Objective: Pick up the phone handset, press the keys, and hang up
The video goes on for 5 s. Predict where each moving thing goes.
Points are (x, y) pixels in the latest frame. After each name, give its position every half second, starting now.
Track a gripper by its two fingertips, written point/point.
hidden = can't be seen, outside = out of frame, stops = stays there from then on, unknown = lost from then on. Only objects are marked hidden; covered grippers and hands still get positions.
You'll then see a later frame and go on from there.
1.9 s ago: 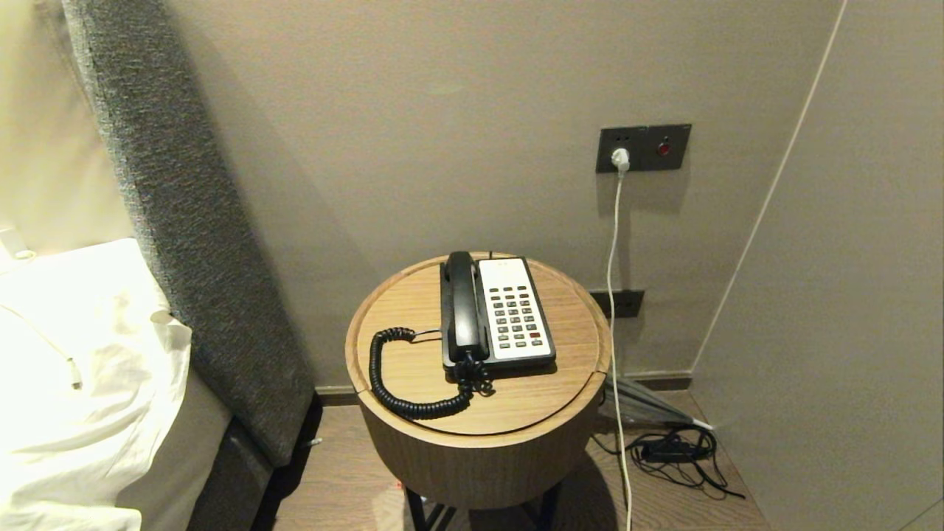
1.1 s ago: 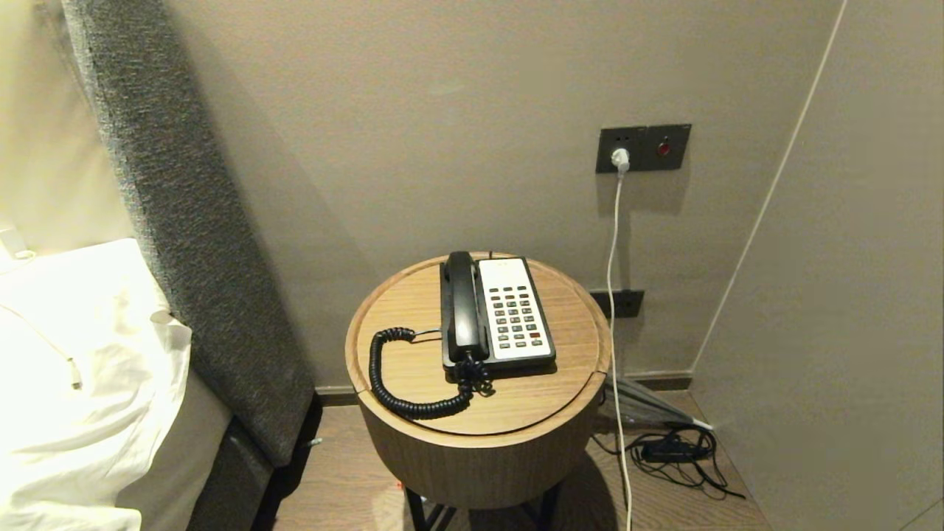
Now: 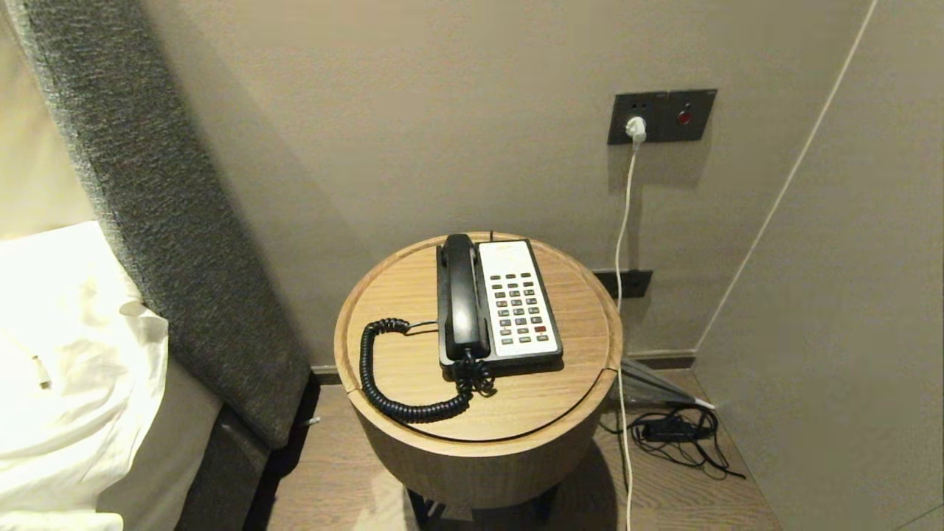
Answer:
robot's left gripper: outside outside outside outside outside outside outside (263, 215)/(265, 216) (362, 241)/(365, 242) (409, 240)/(424, 245) (416, 235)/(474, 257)

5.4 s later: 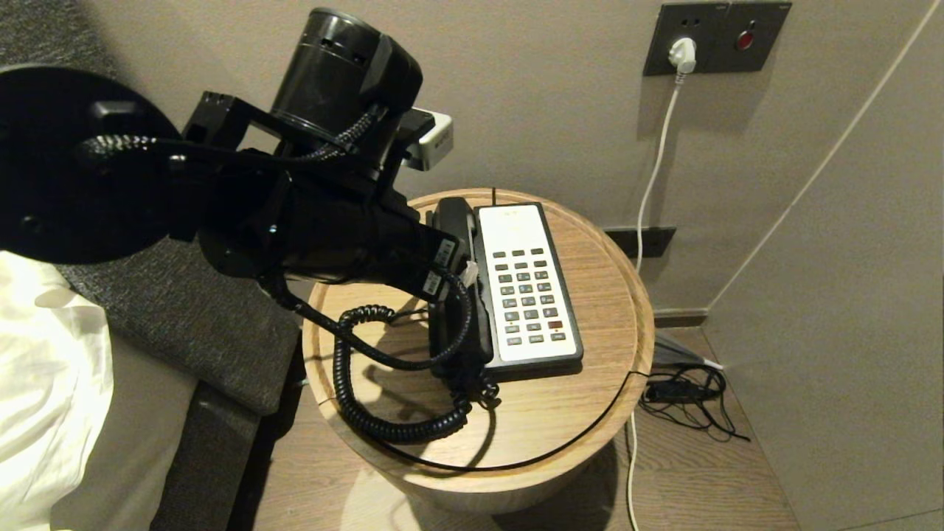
black phone handset: (462, 280) (462, 280) (462, 280) (462, 280) (462, 280) (462, 280) (462, 280) (456, 281) (447, 282) (435, 285) (408, 287)
robot's left gripper: (398, 240)/(471, 271) (370, 221)/(460, 248) (389, 247)/(489, 263) (362, 294)/(468, 310) (404, 294)/(511, 295) (407, 292)/(506, 296) (404, 287)/(499, 291) (431, 287)/(476, 289) (437, 287)/(474, 289) (428, 279)/(467, 281) (382, 270)/(427, 270)

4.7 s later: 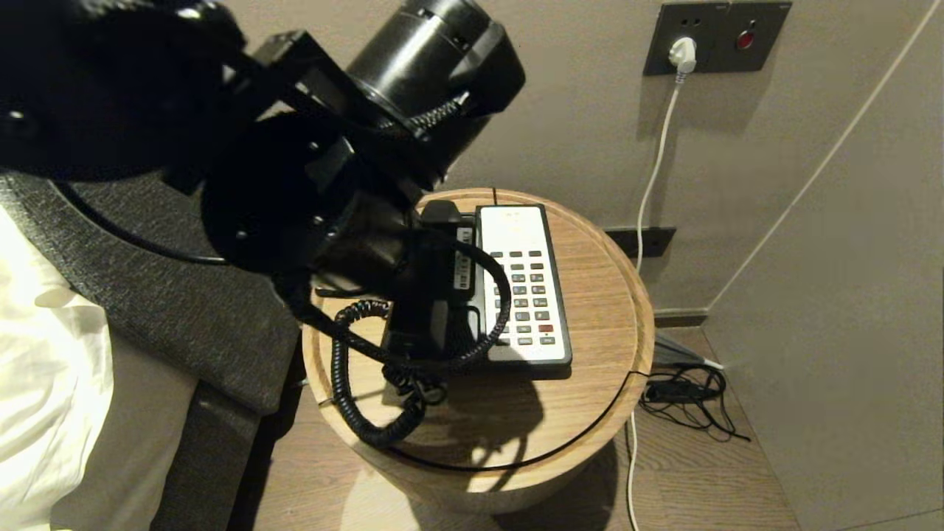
black phone handset: (429, 286) (388, 288) (321, 293) (228, 300) (192, 301) (170, 301) (147, 301) (135, 302) (124, 304) (109, 309) (110, 315)
robot's left gripper: (405, 274)/(447, 275) (372, 267)/(418, 265) (308, 277)/(357, 274) (207, 292)/(260, 287) (164, 294)/(218, 287) (153, 290)/(207, 282) (138, 286)/(192, 277) (129, 284)/(183, 274) (111, 286)/(165, 275) (86, 294)/(140, 283) (88, 298)/(142, 287)
robot's right gripper: outside outside outside outside outside outside (893, 228)/(893, 229) (686, 227)/(687, 228) (578, 242)/(580, 242) (504, 253)/(506, 253) (498, 264)/(500, 264)

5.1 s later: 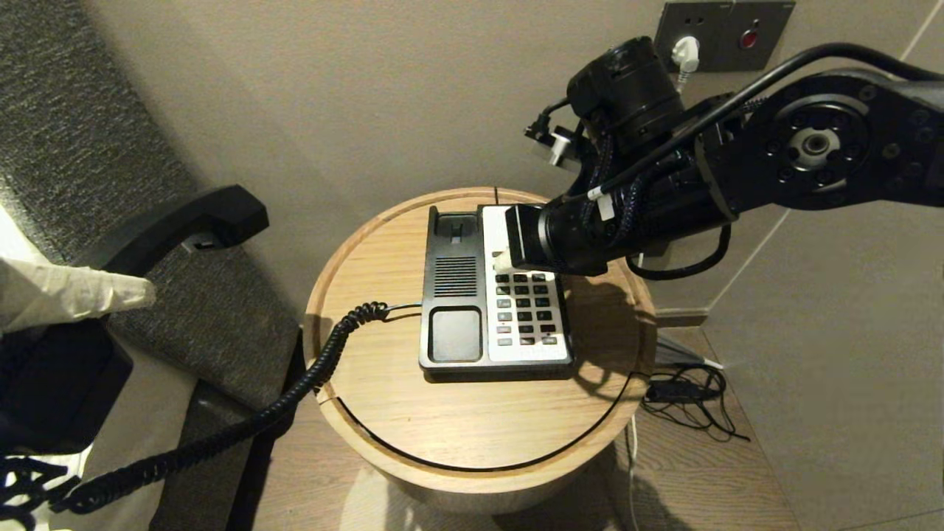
robot's left gripper: (89, 299)/(143, 288) (94, 302)/(148, 292) (96, 304)/(150, 293) (98, 307)/(151, 298) (97, 315)/(150, 306) stops
robot's right gripper: (498, 266)/(500, 266) (502, 271)/(504, 271) (501, 275)/(502, 275) (505, 272)/(507, 273) (515, 256)/(517, 256) (521, 274)/(523, 274) (518, 281)/(520, 281) (522, 287)/(524, 287) (523, 274)/(524, 274) (535, 287)/(536, 287) (530, 293)/(532, 293)

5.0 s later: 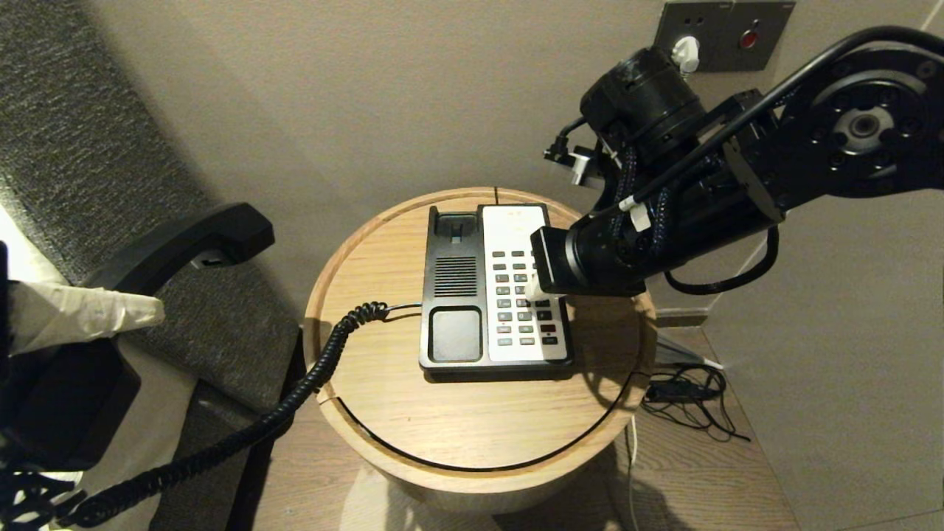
robot's right gripper: (530, 293)/(532, 293) (524, 299)/(526, 299) (522, 305)/(524, 305) (518, 300)/(520, 300) (516, 309)/(518, 309) (522, 308)/(524, 308) (527, 310)/(528, 310) (528, 316)/(530, 315) (534, 301)/(535, 301) (545, 296)/(547, 296) (543, 298)/(544, 298)

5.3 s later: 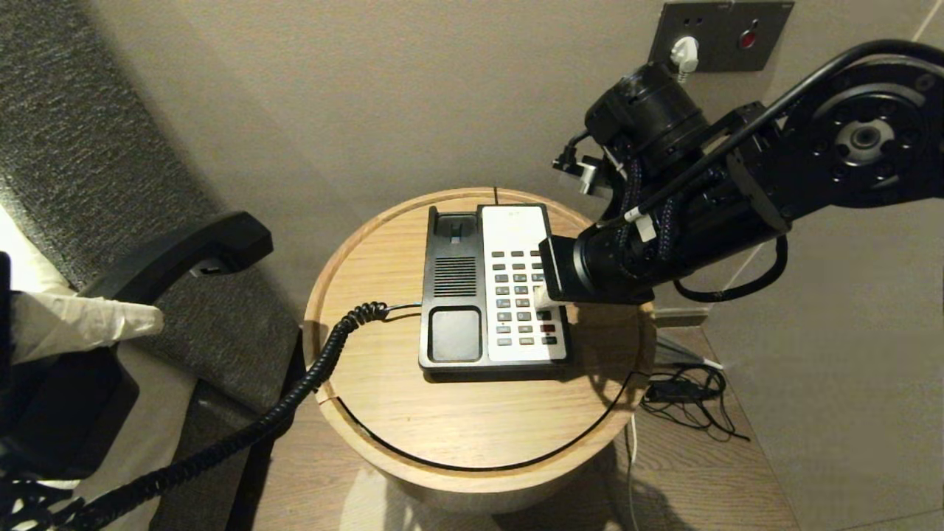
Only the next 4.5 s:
black phone handset: (115, 342) (116, 342) (127, 347) (133, 350) (134, 351) (134, 351) (136, 350) (135, 350) (135, 354) (136, 360)
robot's left gripper: (99, 324)/(152, 315) (99, 323)/(153, 314) (111, 328)/(164, 320) (121, 333)/(174, 325) (121, 332)/(174, 324) (122, 331)/(175, 324) (123, 331)/(176, 324) (123, 331)/(176, 324) (123, 337)/(176, 330) (124, 341)/(177, 334)
robot's right gripper: (542, 302)/(543, 302) (542, 297)/(544, 297) (554, 303)/(556, 303) (560, 324)/(562, 324) (544, 337)/(546, 337) (544, 340)/(546, 340) (543, 339)/(545, 339) (544, 340)/(546, 340) (552, 313)/(554, 313) (559, 322)/(561, 322)

